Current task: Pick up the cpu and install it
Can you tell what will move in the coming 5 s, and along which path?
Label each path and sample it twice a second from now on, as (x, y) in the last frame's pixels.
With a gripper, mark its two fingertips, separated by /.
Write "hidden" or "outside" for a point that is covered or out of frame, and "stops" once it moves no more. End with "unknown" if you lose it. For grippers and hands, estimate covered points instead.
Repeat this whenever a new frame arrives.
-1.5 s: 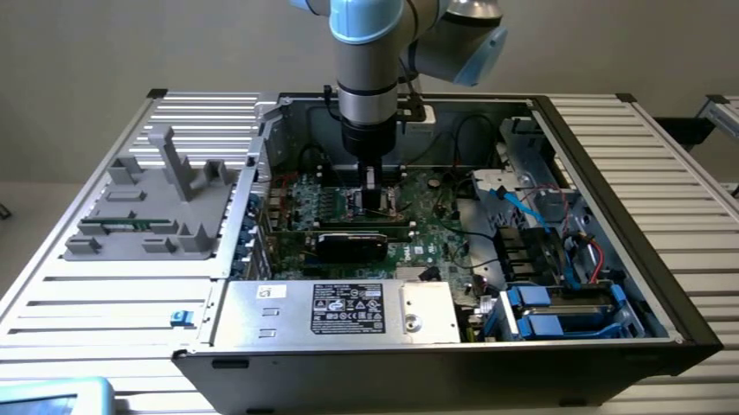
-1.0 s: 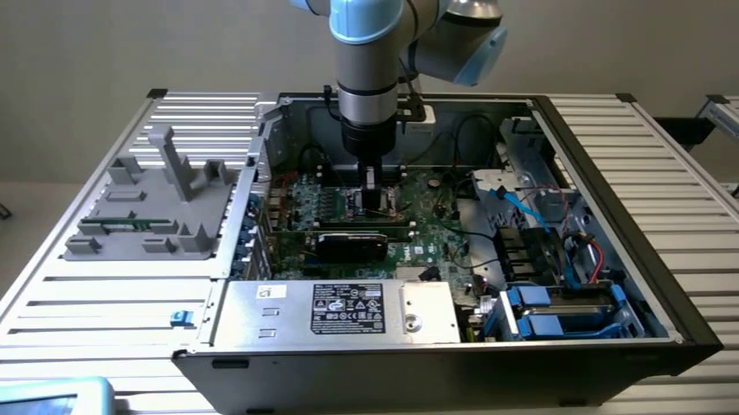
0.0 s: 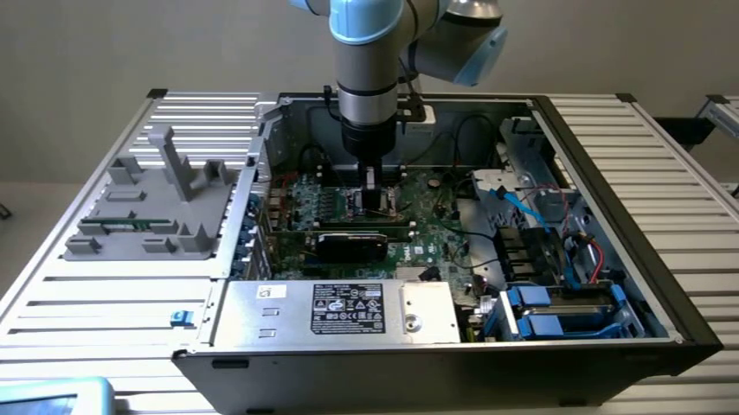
gripper: (371, 214)/(370, 193) (371, 214)/(370, 193) (371, 214)/(370, 193) (371, 214)/(370, 193) (371, 215)/(370, 191) (371, 208)/(370, 184) (372, 198)/(371, 174) (373, 188)/(372, 163) (374, 176)/(373, 152) (376, 168)/(374, 144) (376, 168)/(374, 144)

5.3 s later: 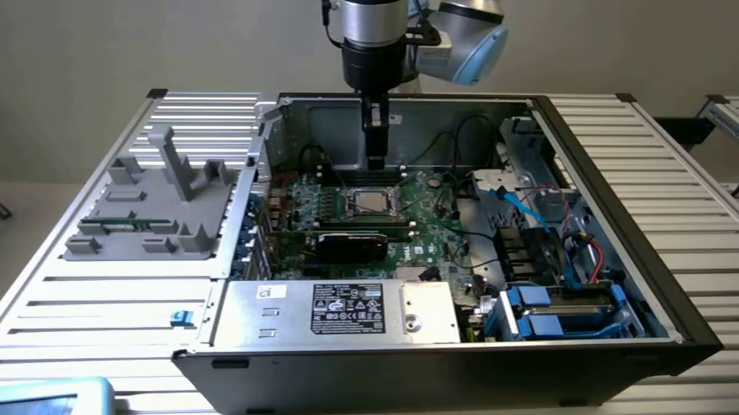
gripper: (376, 168)/(374, 144) (376, 168)/(374, 145) (376, 164)/(375, 151) (375, 160)/(375, 155) (380, 158)/(380, 157) (395, 158)/(395, 157) (410, 158)/(410, 157) (426, 158)/(425, 158) (434, 162)/(434, 162) (436, 167)/(436, 166) (438, 171)/(438, 171)

